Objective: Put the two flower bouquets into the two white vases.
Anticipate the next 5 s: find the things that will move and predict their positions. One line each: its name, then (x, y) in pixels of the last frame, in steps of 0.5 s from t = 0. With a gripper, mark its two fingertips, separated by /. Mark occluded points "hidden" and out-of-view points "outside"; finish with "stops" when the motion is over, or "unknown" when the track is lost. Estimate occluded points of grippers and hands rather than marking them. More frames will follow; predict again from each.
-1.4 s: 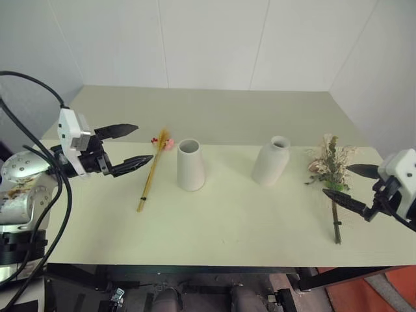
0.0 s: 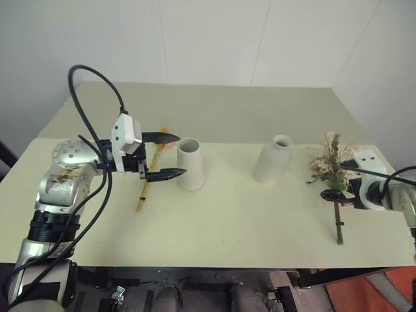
pink rose and greenery bouquet: (333, 174) (330, 173) (371, 78) (367, 30) (337, 44) (317, 70) (307, 86) (296, 103) (296, 103) (297, 103) (301, 105)
yellow wheat bouquet with pink flowers: (155, 162) (155, 162) (155, 162) (155, 162) (155, 162) (155, 162) (155, 162) (155, 162) (155, 162) (155, 161) (149, 91)
left gripper: (180, 138)/(187, 170) (180, 143)/(187, 174) (175, 141)/(183, 172) (173, 141)/(181, 171) (172, 142)/(180, 172) (167, 141)/(174, 167) (157, 138)/(161, 152) (146, 134)/(148, 138) (150, 157)/(153, 162) (152, 166)/(155, 170) (149, 113)/(151, 116)
right gripper: (321, 194)/(341, 187) (329, 195)/(336, 190) (363, 107)/(368, 104) (348, 64)/(353, 61) (313, 82)/(317, 80) (297, 114)/(305, 109) (294, 142)/(310, 130) (292, 170)/(316, 151) (296, 169)/(321, 148) (298, 168)/(324, 147) (306, 171)/(332, 150)

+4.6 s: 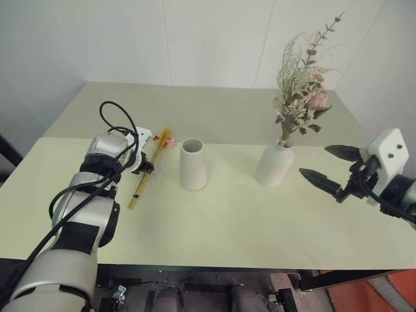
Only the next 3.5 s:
yellow wheat bouquet with pink flowers: (153, 161) (148, 73) (149, 27) (169, 45) (188, 62) (211, 113) stops
left gripper: (151, 166)/(153, 169) (149, 100)/(151, 103) (159, 44)/(163, 46) (179, 72)/(183, 73) (194, 93)/(198, 95) (191, 113)/(198, 125) (147, 110)/(160, 130) (113, 107)/(128, 129)
right gripper: (299, 169)/(324, 148) (307, 172)/(333, 151) (309, 174)/(336, 153) (305, 182)/(330, 160) (306, 181)/(330, 158) (306, 183)/(330, 158) (308, 188)/(330, 161) (312, 190)/(333, 161)

